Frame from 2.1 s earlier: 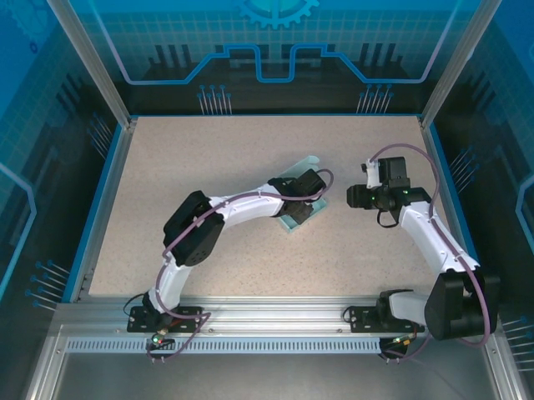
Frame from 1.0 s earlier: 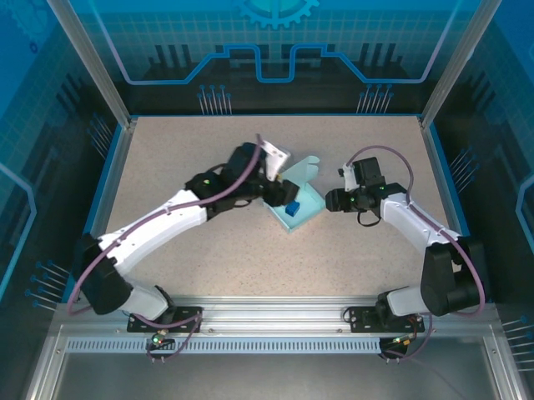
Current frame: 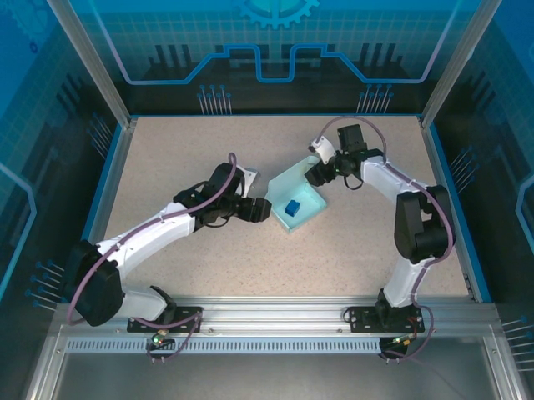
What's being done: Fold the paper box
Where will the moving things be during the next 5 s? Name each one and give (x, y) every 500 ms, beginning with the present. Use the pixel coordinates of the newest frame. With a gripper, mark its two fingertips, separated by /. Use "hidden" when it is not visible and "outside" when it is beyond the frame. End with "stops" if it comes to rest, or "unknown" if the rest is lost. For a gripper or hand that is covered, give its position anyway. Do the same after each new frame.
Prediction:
mint green paper box: (297, 194) (292, 189) (287, 184) (284, 180) (284, 180) (284, 181) (283, 180) (282, 179) (281, 181) (281, 184) (280, 186)
small blue block: (292, 208) (288, 202) (283, 196) (279, 192) (279, 192) (279, 192) (277, 191) (278, 189) (277, 190) stops
robot's left gripper: (247, 202)/(267, 208) (246, 203)/(266, 210) (254, 193)/(268, 199) (234, 171)/(252, 180) (250, 159)/(263, 170) (257, 160)/(263, 165) (258, 162)/(261, 164) (258, 162)/(258, 162) (256, 164)/(257, 164) (257, 170)/(258, 170) (255, 177)/(256, 177)
robot's right gripper: (307, 175)/(319, 164) (310, 177)/(313, 173) (313, 176)/(314, 175) (313, 176)/(317, 172) (313, 177)/(317, 172) (312, 177)/(314, 175) (312, 176)/(313, 175) (309, 173)/(310, 173) (306, 169)/(306, 169) (305, 172)/(305, 171) (303, 175)/(303, 175)

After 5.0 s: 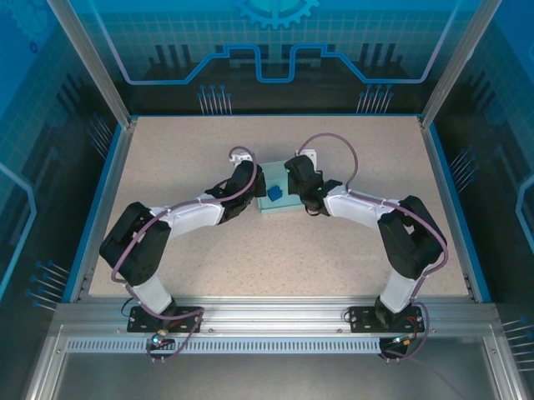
mint green paper box: (280, 187) (280, 193) (279, 199) (278, 203) (278, 205) stops
small blue block: (275, 193) (273, 198) (272, 201) (271, 203) (271, 205) (271, 204) (272, 198) (273, 198) (273, 198) (273, 199) hidden
robot's left gripper: (255, 178)/(256, 177) (256, 186)/(256, 186) (255, 191)/(255, 191) (254, 194)/(254, 194) (253, 197)/(253, 197) (247, 200)/(254, 200) (242, 204)/(256, 204) (233, 196)/(250, 196) (257, 166)/(272, 168) (273, 188)/(284, 189) (275, 204)/(286, 206)
robot's right gripper: (303, 176)/(303, 176) (303, 183)/(304, 183) (303, 190)/(304, 190) (303, 194)/(303, 194) (302, 199)/(303, 199) (302, 201)/(303, 201) (305, 201)/(305, 201) (303, 199)/(303, 199) (302, 199)/(302, 199) (303, 201)/(304, 201) (309, 216)/(319, 214)

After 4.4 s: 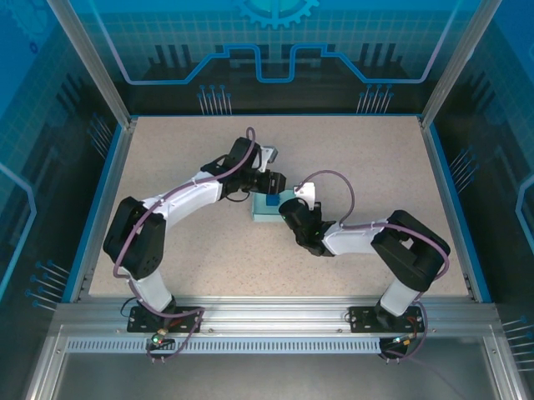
mint green paper box: (276, 205) (277, 207) (278, 209) (279, 211) (279, 221) (281, 220) (281, 219) (283, 218) (285, 218) (291, 214) (297, 215)
robot's left gripper: (272, 183)/(284, 185) (275, 202)/(286, 204) (274, 208)/(286, 209) (273, 210)/(285, 211) (258, 189)/(272, 189) (256, 205)/(270, 206) (261, 214)/(271, 215) (262, 213)/(272, 213) (265, 215)/(273, 215) (270, 214)/(279, 213) (280, 218)/(290, 217)
robot's right gripper: (302, 199)/(302, 199) (307, 213)/(315, 212) (311, 219)/(324, 216) (301, 213)/(315, 210) (303, 208)/(316, 205) (304, 226)/(319, 225) (294, 229)/(304, 231) (292, 221)/(301, 224) (292, 216)/(298, 219) (298, 211)/(302, 213) (300, 204)/(302, 206)

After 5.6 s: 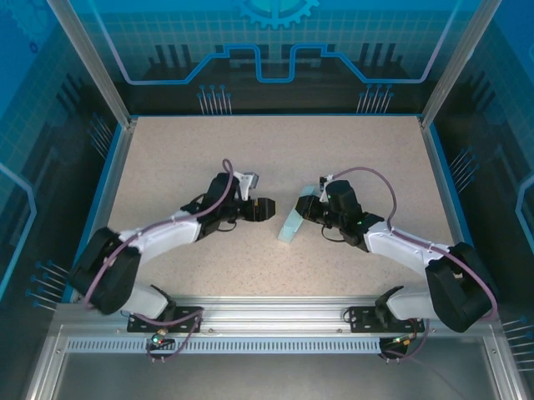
robot's left gripper: (259, 206)/(275, 207) (275, 221)/(294, 236) (285, 220)/(298, 234) (282, 214)/(289, 222) (274, 210)/(280, 219) (274, 212)/(279, 221) (274, 212)/(279, 222) (273, 214)/(278, 223) (273, 213)/(279, 222) (274, 213)/(279, 222) (270, 205)/(280, 220)
robot's right gripper: (297, 203)/(300, 205) (296, 202)/(299, 204) (296, 202)/(299, 204) (303, 192)/(313, 194) (311, 183)/(321, 175) (313, 189)/(317, 183) (312, 185)/(312, 185) (312, 190)/(312, 190) stops

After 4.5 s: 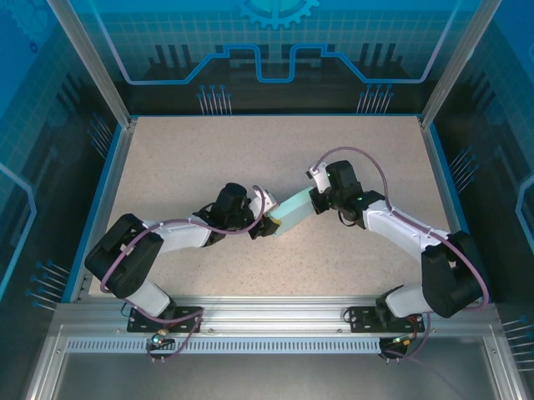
robot's left gripper: (274, 213)/(279, 222) (270, 205)/(280, 220) (254, 199)/(268, 208) (258, 205)/(265, 209) (258, 211)/(262, 213) (262, 209)/(263, 209) (264, 207)/(264, 206) (265, 206)/(265, 206) (266, 208)/(266, 208) (262, 211)/(273, 213) (252, 199)/(271, 202)

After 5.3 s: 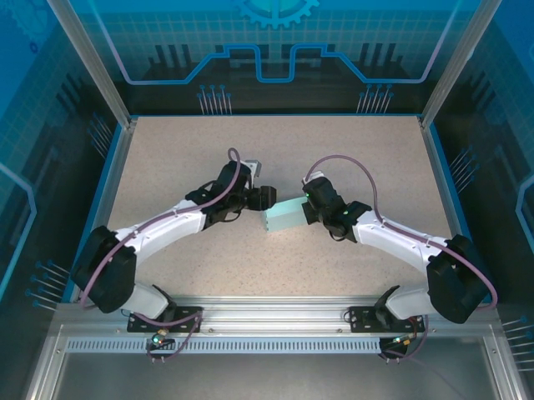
robot's left gripper: (255, 193)/(273, 194) (258, 201)/(275, 203) (261, 204)/(277, 206) (261, 204)/(277, 206) (257, 207)/(275, 209) (257, 215)/(270, 214) (261, 216)/(269, 215) (258, 208)/(265, 206) stops
robot's right gripper: (315, 201)/(315, 201) (315, 202)/(316, 202) (314, 196)/(327, 191) (313, 195)/(323, 193) (313, 198)/(320, 197) (312, 198)/(319, 198) (312, 200)/(317, 200) (310, 206)/(317, 206) (309, 210)/(314, 209) (307, 206)/(315, 205) (308, 214)/(318, 214)

